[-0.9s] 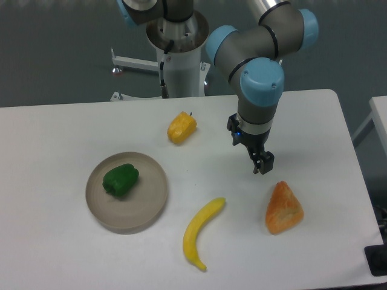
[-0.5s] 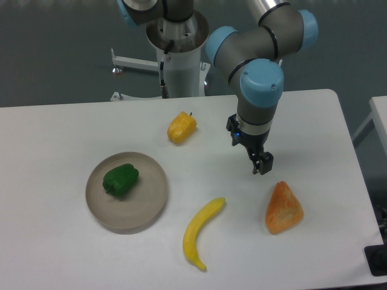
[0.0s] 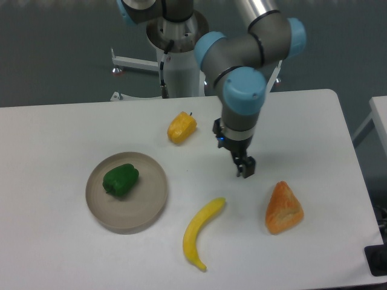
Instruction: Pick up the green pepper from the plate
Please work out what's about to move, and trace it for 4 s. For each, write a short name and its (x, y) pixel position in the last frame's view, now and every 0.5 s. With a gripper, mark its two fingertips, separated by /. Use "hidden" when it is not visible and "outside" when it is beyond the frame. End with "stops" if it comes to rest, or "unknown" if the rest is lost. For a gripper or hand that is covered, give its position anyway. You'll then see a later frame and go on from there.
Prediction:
green pepper: (120, 180) (120, 180) (120, 180) (120, 180) (120, 181) (142, 176) (171, 170) (216, 159) (252, 150)
gripper: (241, 174)/(223, 148) (196, 174)/(177, 150) (158, 177)/(134, 157) (136, 182)/(111, 164) (133, 191)/(108, 173) (128, 185)/(119, 179) (173, 175)/(164, 169) (230, 158)/(221, 152) (262, 153)/(256, 146)

